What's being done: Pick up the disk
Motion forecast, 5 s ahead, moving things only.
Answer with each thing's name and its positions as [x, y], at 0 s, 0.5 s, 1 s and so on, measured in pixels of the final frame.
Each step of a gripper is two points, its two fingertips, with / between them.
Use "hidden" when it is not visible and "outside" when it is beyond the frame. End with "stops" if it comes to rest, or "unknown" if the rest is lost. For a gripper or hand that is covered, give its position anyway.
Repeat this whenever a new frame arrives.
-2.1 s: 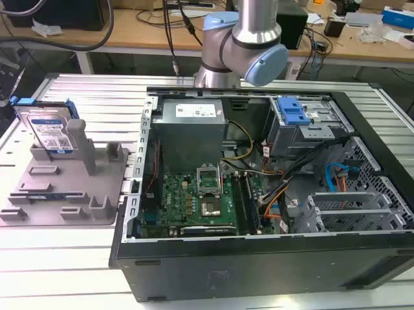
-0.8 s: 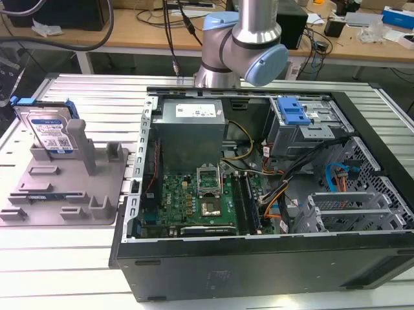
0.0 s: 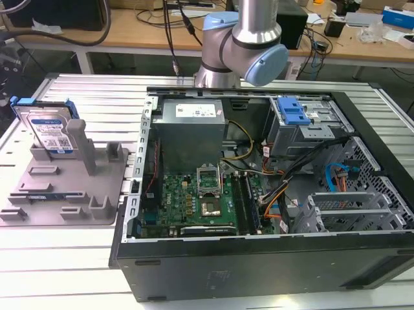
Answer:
gripper: [6, 116]/[18, 118] [9, 115]/[20, 115] [11, 114]/[21, 113] [18, 115]/[24, 112] [21, 115]/[26, 111] [21, 114]/[28, 110] [21, 113]/[28, 109] [20, 113]/[28, 108] [19, 113]/[28, 107] stops

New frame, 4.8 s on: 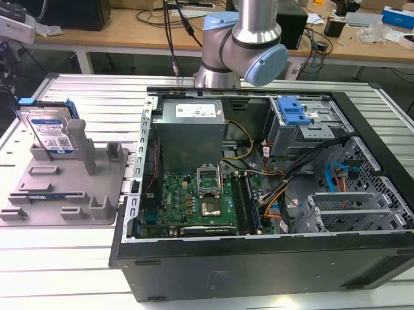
gripper: [18, 112]/[28, 105] [17, 111]/[29, 103] [17, 110]/[30, 101] [16, 110]/[31, 99] [17, 108]/[33, 97] [17, 107]/[34, 95] [16, 105]/[33, 93] [16, 106]/[33, 93] [17, 107]/[35, 94] [18, 108]/[36, 96] [20, 110]/[37, 98]

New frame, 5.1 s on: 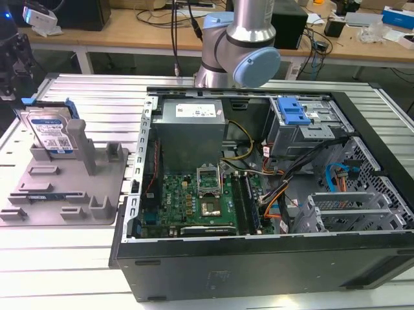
gripper: [20, 111]/[37, 99] [21, 113]/[38, 101] [22, 115]/[39, 103] [23, 117]/[39, 105] [24, 118]/[40, 106] [24, 119]/[40, 107] [25, 121]/[41, 108] [26, 123]/[41, 110] [27, 123]/[40, 112] [28, 123]/[39, 114] [29, 122]/[38, 115]

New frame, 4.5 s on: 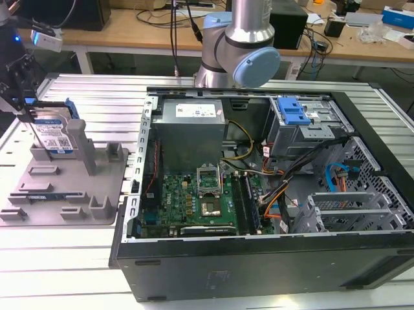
hard drive in blue caddy: [52, 130] [52, 130] [52, 130] [52, 130] [52, 130] [51, 126] [49, 122] [47, 118] [45, 114] [38, 99] [31, 84]
gripper: [28, 123]/[39, 114] [29, 122]/[38, 115] [29, 122]/[38, 115] [30, 122]/[37, 116] [30, 121]/[36, 116] [28, 117]/[34, 112] [26, 112]/[31, 107] [23, 108]/[29, 103] [21, 103]/[27, 98] [11, 85]/[17, 81] [2, 68]/[7, 63]

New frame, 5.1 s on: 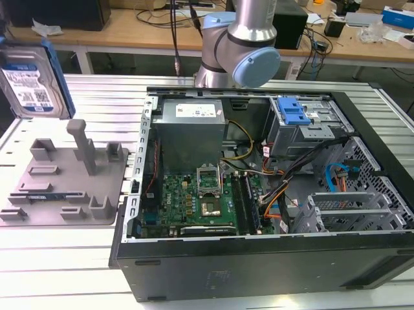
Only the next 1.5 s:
hard drive in blue caddy: [30, 81] [24, 67] [18, 54] [13, 40]
gripper: [0, 64]/[5, 59] [0, 48]/[4, 43] [0, 31]/[2, 27] [0, 15]/[0, 11]

